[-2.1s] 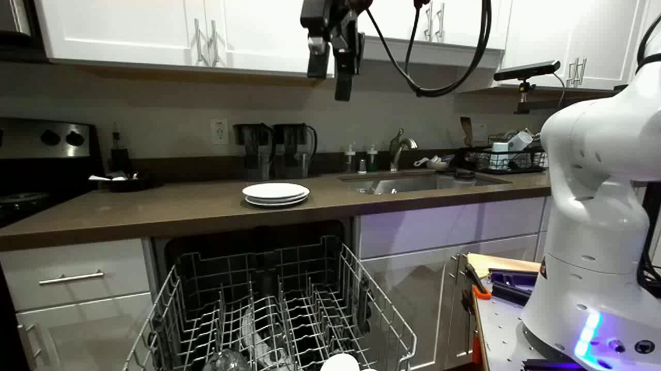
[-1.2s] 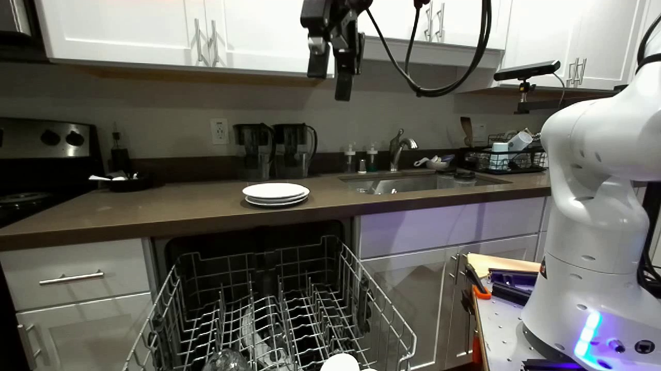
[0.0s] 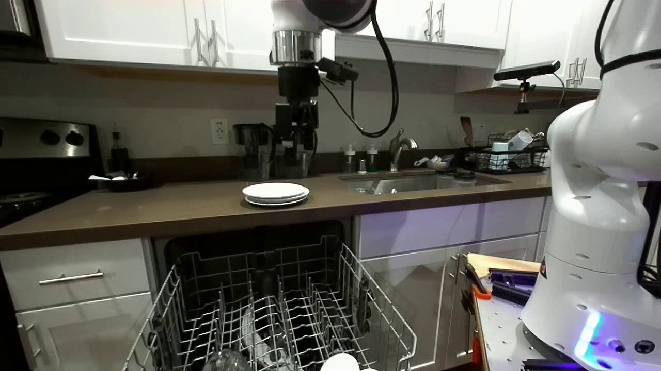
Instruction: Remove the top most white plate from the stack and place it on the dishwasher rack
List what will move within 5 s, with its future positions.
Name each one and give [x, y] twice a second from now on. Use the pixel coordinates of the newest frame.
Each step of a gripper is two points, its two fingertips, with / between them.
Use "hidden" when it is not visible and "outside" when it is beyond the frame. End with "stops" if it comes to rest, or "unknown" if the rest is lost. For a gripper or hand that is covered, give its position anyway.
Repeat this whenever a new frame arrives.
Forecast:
gripper: [309, 151]/[292, 160] [309, 159]/[293, 173] [290, 169]/[278, 191] [285, 170]/[274, 192] [273, 175]/[262, 196] [263, 183]/[256, 198] [267, 191]/[262, 204] [267, 194]/[264, 202] [266, 194]/[263, 200] [262, 194]/[261, 196] [259, 195]/[258, 198]

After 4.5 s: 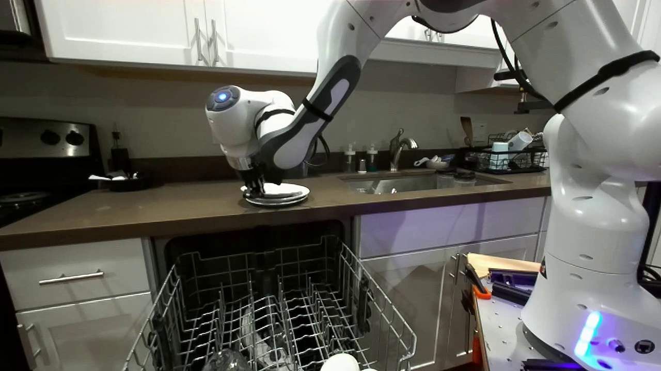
white plate: [272, 190] [270, 190] [269, 190] [268, 191] [269, 191] [270, 190] [270, 189] [272, 187] [273, 187] [277, 198] [289, 208]
gripper: [262, 194]/[261, 196] [259, 196]/[258, 198] [262, 193]/[258, 204] [264, 195]/[262, 202] [267, 188]/[263, 202] [264, 194]/[263, 199] [265, 190]/[264, 192] [262, 184]/[262, 187] [257, 184]/[257, 187] [260, 188]/[259, 191] [282, 193]/[281, 195]

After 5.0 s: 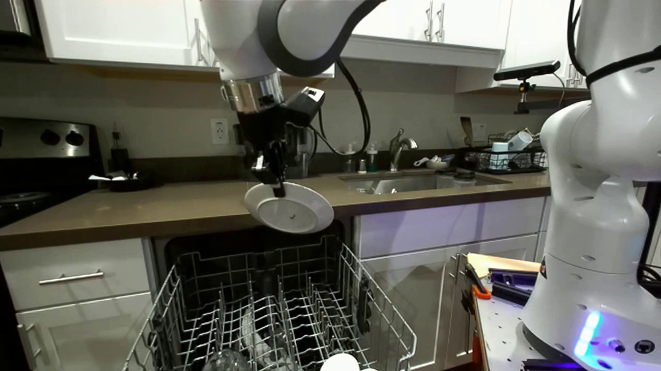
white plate: [289, 208] [303, 234] [313, 259] [315, 283] [320, 301] [316, 312] [310, 320] [311, 328] [315, 337] stops
gripper: [282, 193]/[281, 195] [299, 211]/[299, 212] [326, 236]/[327, 237] [323, 256]/[324, 257] [329, 277]/[330, 277] [321, 288]/[322, 289] [314, 295]/[314, 296] [315, 302]/[315, 303] [318, 312]/[319, 313] [321, 311]/[324, 314] [325, 278]/[331, 288]

